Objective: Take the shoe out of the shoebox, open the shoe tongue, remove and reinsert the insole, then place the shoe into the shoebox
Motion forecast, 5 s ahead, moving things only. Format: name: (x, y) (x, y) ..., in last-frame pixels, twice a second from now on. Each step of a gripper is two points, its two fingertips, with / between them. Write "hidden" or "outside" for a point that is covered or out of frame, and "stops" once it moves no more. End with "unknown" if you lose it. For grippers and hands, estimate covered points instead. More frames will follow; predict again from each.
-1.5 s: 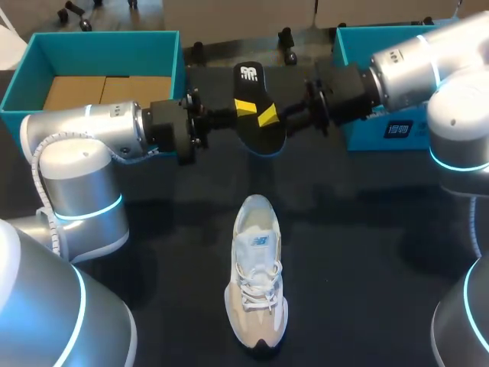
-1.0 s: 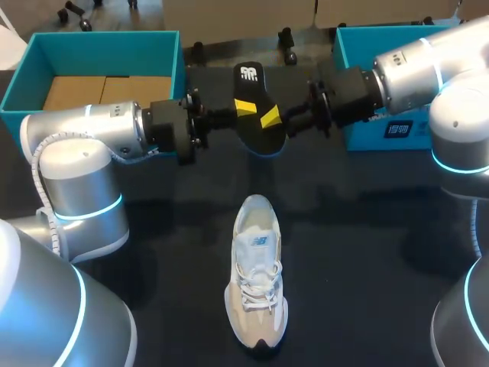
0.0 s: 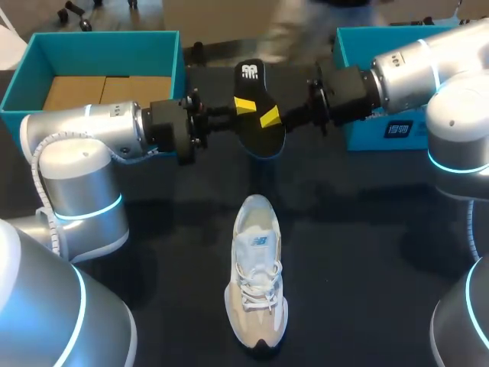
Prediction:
black insole: (258, 109) (259, 113) (261, 116) (272, 115) (277, 122) (276, 129) (279, 137) (282, 142) (281, 143) (278, 145) (275, 148)
robot's left gripper: (255, 108)/(255, 114) (235, 92)/(232, 126) (233, 91)/(228, 128) (224, 105)/(211, 146) (217, 109)/(197, 149) (211, 123)/(193, 164) (206, 139)/(190, 178) (210, 141)/(194, 178) (205, 143)/(192, 180) (197, 150)/(187, 185) (206, 168)/(192, 200)
robot's right gripper: (261, 125)/(262, 126) (265, 131)/(266, 133) (266, 133)/(267, 134) (278, 140)/(279, 141) (283, 148)/(284, 148) (278, 159)/(278, 159) (283, 166)/(284, 166) (285, 171)/(286, 171) (285, 171)/(285, 171) (281, 180)/(281, 180) (277, 185)/(278, 184)

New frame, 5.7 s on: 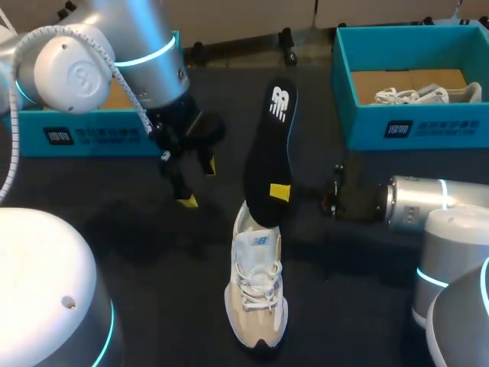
black insole: (271, 153) (267, 157) (264, 161) (261, 162) (259, 161) (258, 158) (256, 157) (251, 154) (248, 162) (248, 168) (252, 166)
robot's left gripper: (209, 176)/(193, 205) (210, 188)/(195, 217) (215, 202)/(200, 230) (217, 201)/(202, 229) (222, 210)/(208, 240) (222, 215)/(209, 247) (222, 218)/(209, 251) stops
robot's right gripper: (271, 190)/(271, 189) (266, 194)/(266, 194) (263, 201)/(263, 200) (262, 200)/(262, 199) (260, 200)/(261, 199) (257, 196)/(257, 196) (256, 196)/(256, 195) (251, 192)/(251, 191) (245, 199)/(245, 199) (244, 206)/(244, 205) (245, 205)/(245, 205)

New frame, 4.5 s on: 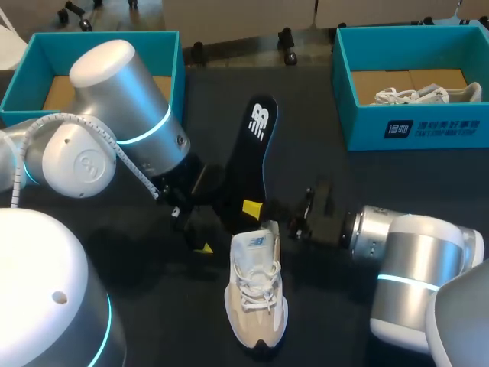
black insole: (248, 168) (252, 166) (256, 164) (260, 161) (262, 160) (264, 161) (265, 165) (264, 171) (261, 177) (259, 184) (257, 191)
robot's left gripper: (222, 218)/(209, 251) (222, 218)/(209, 251) (221, 218)/(209, 251) (221, 218)/(209, 251) (221, 218)/(208, 251) (222, 215)/(212, 249) (227, 215)/(218, 249) stops
robot's right gripper: (244, 206)/(244, 205) (245, 205)/(245, 205) (251, 200)/(252, 199) (258, 199)/(259, 199) (263, 195)/(263, 194) (264, 196)/(264, 195) (264, 199)/(264, 199) (263, 205)/(264, 205) (261, 210)/(261, 209) (258, 217)/(258, 216) (256, 224)/(257, 223)

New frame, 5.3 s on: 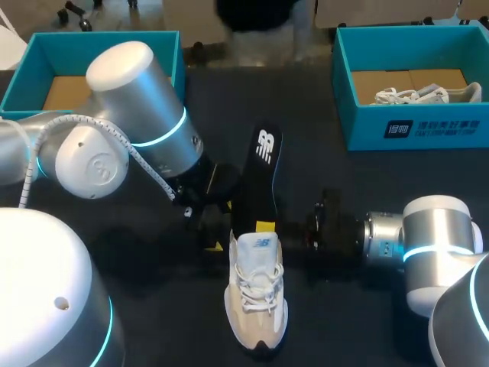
black insole: (257, 194) (257, 196) (255, 195) (253, 193) (251, 192) (251, 190) (252, 190) (254, 196) (253, 204) (253, 210) (254, 215)
robot's right gripper: (256, 227)/(256, 227) (256, 230)/(256, 230) (256, 228)/(256, 228) (254, 225)/(255, 222) (252, 219)/(253, 215) (251, 210)/(252, 206) (251, 204)/(252, 202) (254, 209)/(254, 208) (253, 221)/(253, 221) (253, 225)/(253, 225) (254, 230)/(254, 230)

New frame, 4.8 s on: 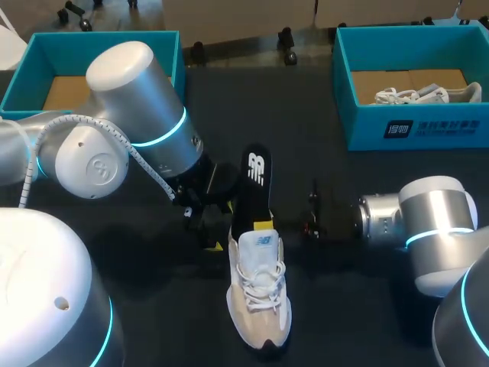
black insole: (254, 213) (254, 217) (254, 215) (254, 214) (254, 216) (255, 224) (255, 232) (256, 238) stops
robot's right gripper: (254, 229)/(254, 229) (254, 232)/(254, 232) (249, 229)/(249, 225) (244, 216)/(245, 211) (244, 209)/(244, 208) (245, 221)/(245, 221) (245, 231)/(245, 230) (241, 232)/(242, 231) (239, 224)/(240, 222) (242, 215)/(243, 212) (246, 211)/(246, 211)

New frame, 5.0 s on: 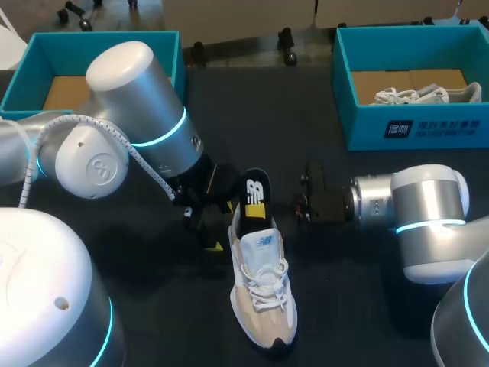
black insole: (259, 239) (260, 250) (261, 257) (262, 255) (262, 254) (263, 256) (264, 266) stops
robot's right gripper: (246, 211)/(246, 211) (247, 224)/(247, 223) (246, 231)/(247, 231) (246, 229)/(246, 226) (245, 219)/(246, 217) (249, 214)/(249, 214) (247, 229)/(248, 228) (245, 229)/(246, 228) (246, 221)/(247, 219) (249, 213)/(249, 211) (252, 216)/(252, 216)

